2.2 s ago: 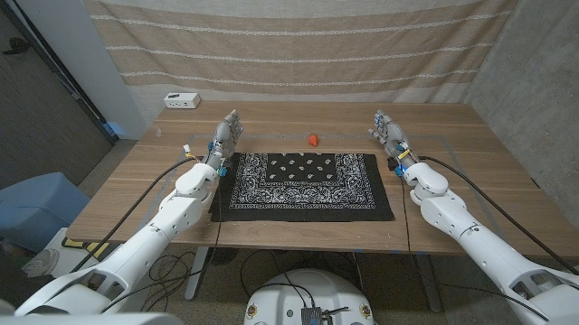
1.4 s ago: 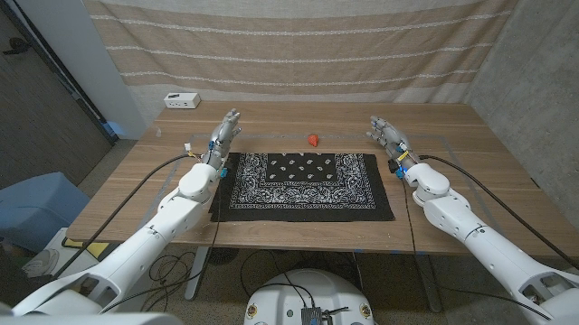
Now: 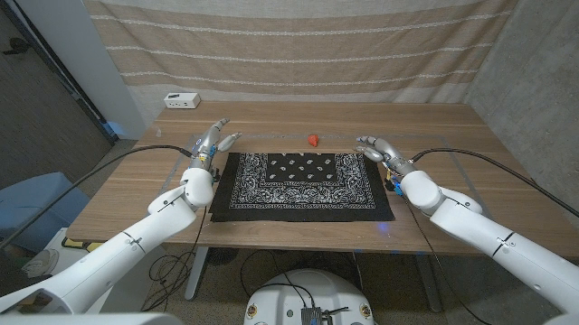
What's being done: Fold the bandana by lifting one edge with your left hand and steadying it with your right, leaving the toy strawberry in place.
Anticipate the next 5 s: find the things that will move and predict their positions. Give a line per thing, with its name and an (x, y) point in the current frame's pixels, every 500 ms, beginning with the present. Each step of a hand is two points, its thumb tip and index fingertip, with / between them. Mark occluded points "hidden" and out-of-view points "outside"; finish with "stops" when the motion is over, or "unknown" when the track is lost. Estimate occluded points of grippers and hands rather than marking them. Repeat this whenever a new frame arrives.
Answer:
black paisley bandana: (302, 187) (302, 187) (302, 187) (302, 187) (302, 186) (303, 185) (304, 184) (307, 181) (311, 177) (318, 174) (327, 173)
left robot hand: (241, 134)/(230, 119) (241, 144)/(231, 128) (242, 153)/(232, 138) (242, 161)/(232, 148) (242, 167)/(234, 155) (245, 161)/(238, 153) (248, 155)/(243, 148) (256, 144)/(252, 138) (271, 129)/(269, 123) (292, 120)/(292, 114) (317, 116)/(318, 112)
right robot hand: (356, 148)/(356, 139) (353, 159)/(355, 149) (351, 166)/(354, 155) (349, 172)/(354, 160) (348, 177)/(354, 164) stops

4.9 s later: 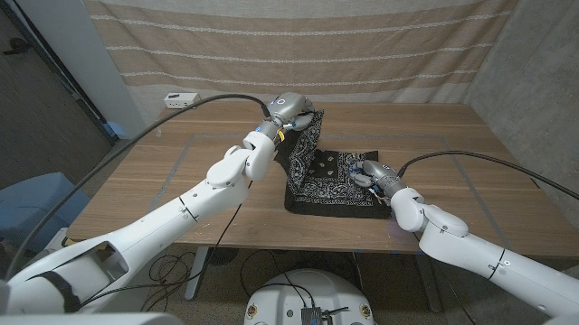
black paisley bandana: (326, 172) (335, 174) (340, 177) (345, 179) (347, 183) stops
left robot hand: (312, 116)/(314, 111) (334, 120)/(337, 115) (348, 128)/(351, 123) (359, 137)/(363, 133) (366, 147)/(371, 138) (371, 156)/(376, 142) (358, 149)/(359, 136) (337, 146)/(333, 137) (325, 143)/(317, 136) (321, 144)/(310, 137) (319, 147)/(307, 138)
right robot hand: (350, 175)/(356, 165) (352, 176)/(358, 166) (354, 176)/(359, 167) (355, 176)/(360, 168) (356, 175)/(360, 167) (356, 174)/(359, 164) (359, 161)/(360, 153) (363, 153)/(361, 146) stops

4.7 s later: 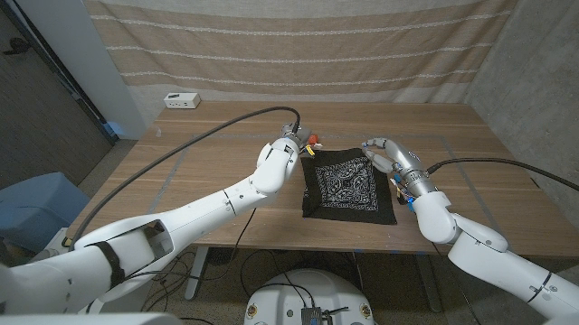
black paisley bandana: (347, 186) (347, 186) (347, 186) (345, 185) (342, 183) (338, 182) (337, 181) (338, 180) (340, 179) (339, 176) (336, 172)
left robot hand: (319, 145)/(308, 137) (318, 148)/(307, 139) (322, 148)/(314, 142) (323, 150)/(316, 144) (322, 152)/(316, 146) (322, 153)/(316, 146) (323, 151)/(319, 144) (326, 147)/(323, 140) (328, 142)/(328, 136) (331, 138)/(332, 132) (333, 134)/(336, 126)

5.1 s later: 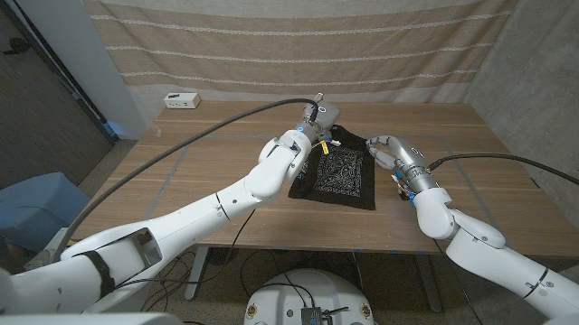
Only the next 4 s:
left robot hand: (334, 133)/(337, 125) (339, 136)/(341, 128) (344, 139)/(346, 130) (348, 142)/(350, 133) (366, 160)/(369, 144) (374, 164)/(376, 140) (356, 139)/(354, 116) (327, 112)/(324, 94) (306, 100)/(303, 87)
right robot hand: (369, 148)/(366, 142) (370, 147)/(368, 141) (370, 146)/(369, 141) (371, 144)/(370, 140) (372, 144)/(376, 134) (373, 135)/(379, 127) (374, 129)/(383, 119) (380, 124)/(388, 113) (386, 120)/(394, 111)

